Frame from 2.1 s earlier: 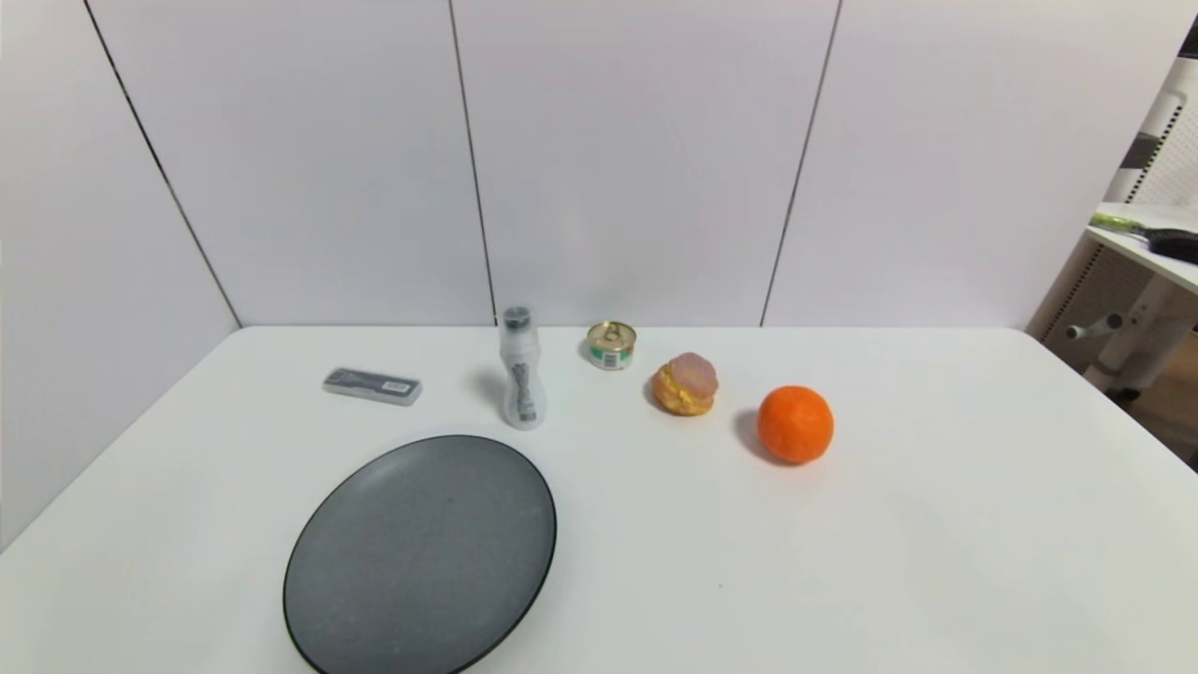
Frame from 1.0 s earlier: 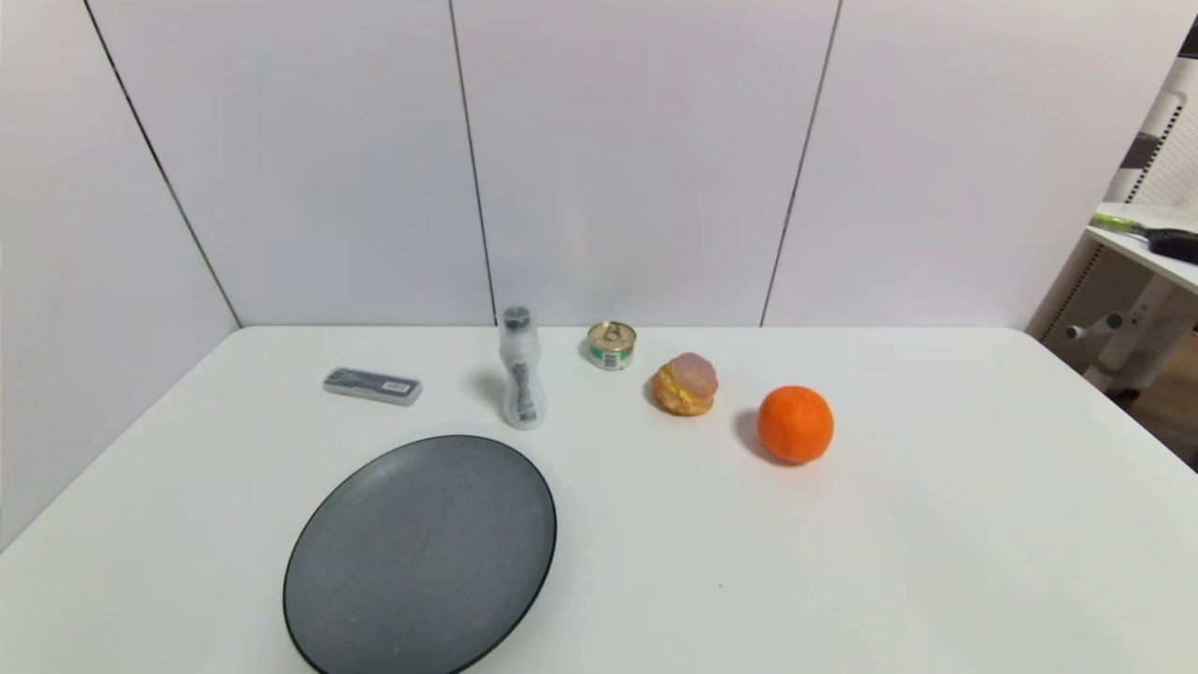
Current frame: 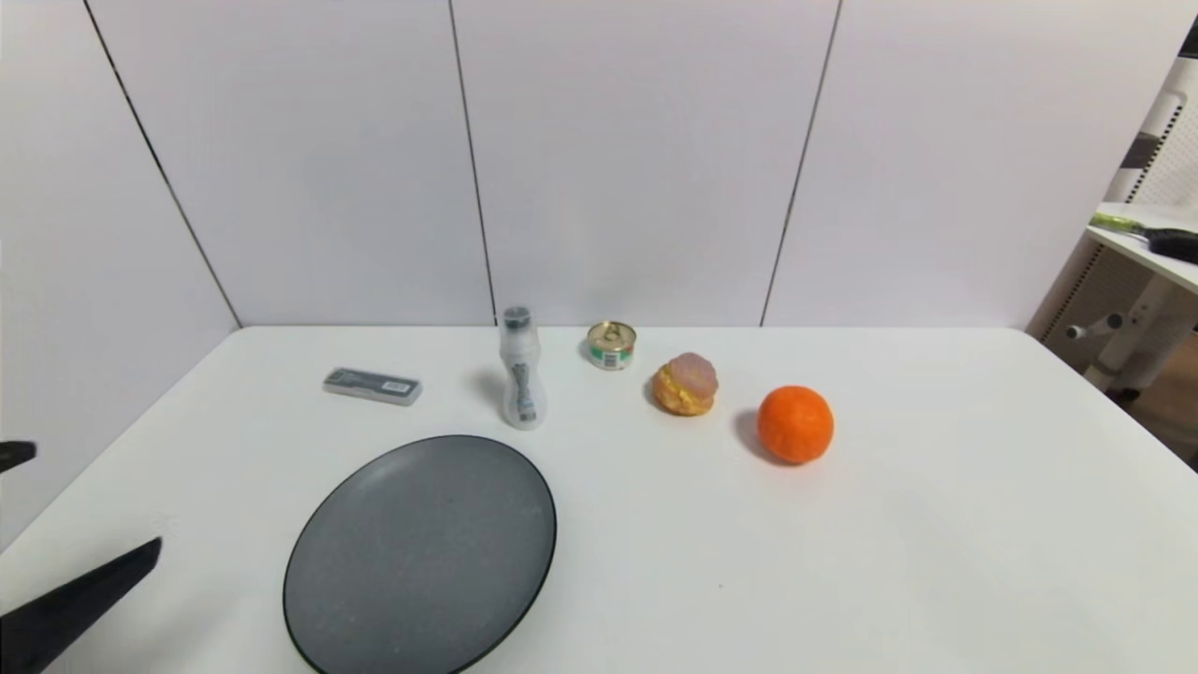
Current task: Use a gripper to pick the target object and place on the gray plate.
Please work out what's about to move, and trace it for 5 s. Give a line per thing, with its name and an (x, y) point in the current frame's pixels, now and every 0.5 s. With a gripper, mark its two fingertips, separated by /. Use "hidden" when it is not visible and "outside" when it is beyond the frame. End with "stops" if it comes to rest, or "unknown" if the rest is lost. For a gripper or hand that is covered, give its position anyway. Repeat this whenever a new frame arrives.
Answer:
black gripper: (161, 539)/(36, 449) (347, 537)/(259, 438) (533, 536)/(483, 427) (624, 495)/(579, 406) (699, 448)/(655, 383) (716, 425)/(672, 368) (723, 406)/(679, 355) (727, 397)/(687, 352) (722, 398)/(687, 359) (716, 399)/(687, 366) (708, 390)/(679, 357)

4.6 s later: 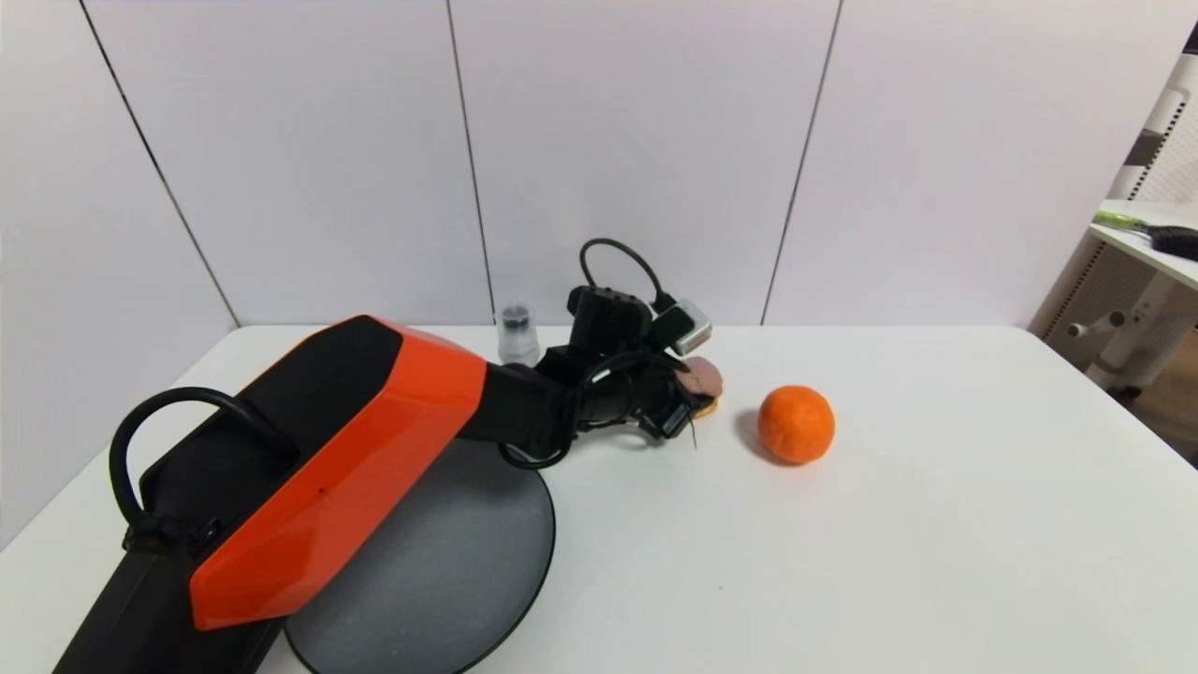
pink-topped cream puff: (691, 388) (683, 378) (654, 392) (595, 440) (536, 478) (477, 488) (426, 497) (431, 506) stops
black gripper: (715, 399)/(687, 367) (707, 388)/(678, 354) (679, 402)/(648, 363) (622, 453)/(587, 405) (565, 492)/(527, 438) (507, 498)/(469, 446) (457, 505)/(420, 454) (463, 513)/(427, 463) (468, 516)/(434, 466) (474, 520)/(435, 465) (473, 530)/(424, 461)

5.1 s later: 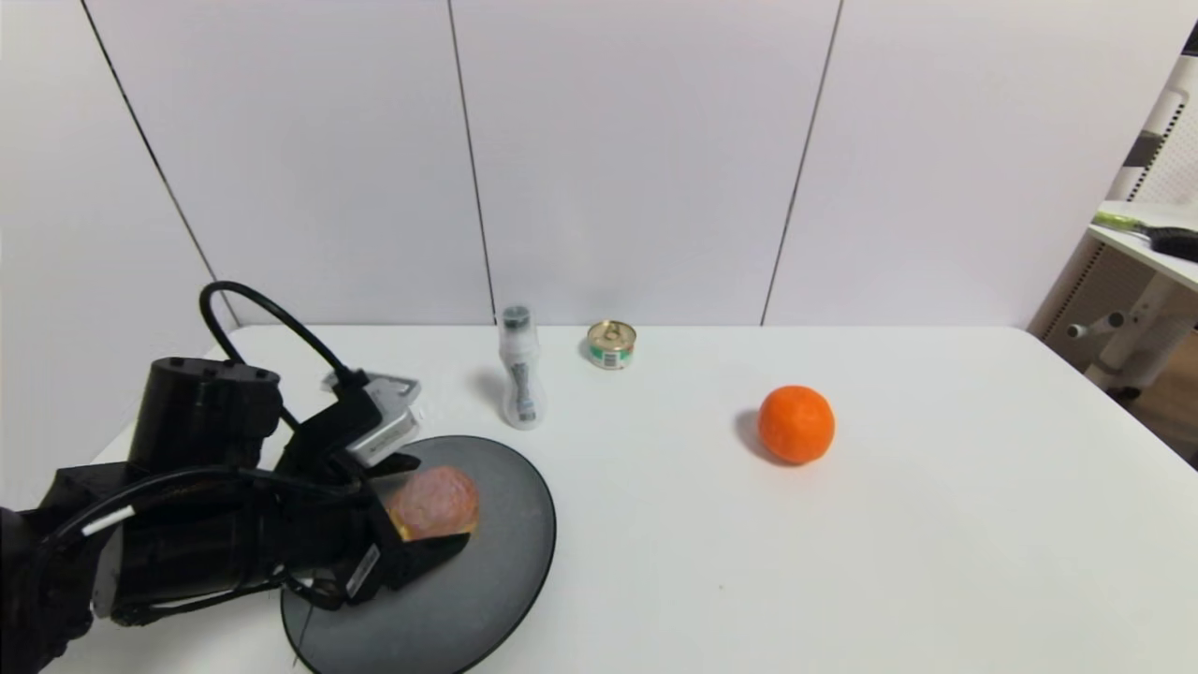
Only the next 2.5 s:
black gripper: (472, 534)/(421, 461) (316, 565)/(278, 484) (160, 596)/(134, 506) (15, 625)/(0, 528) outside outside

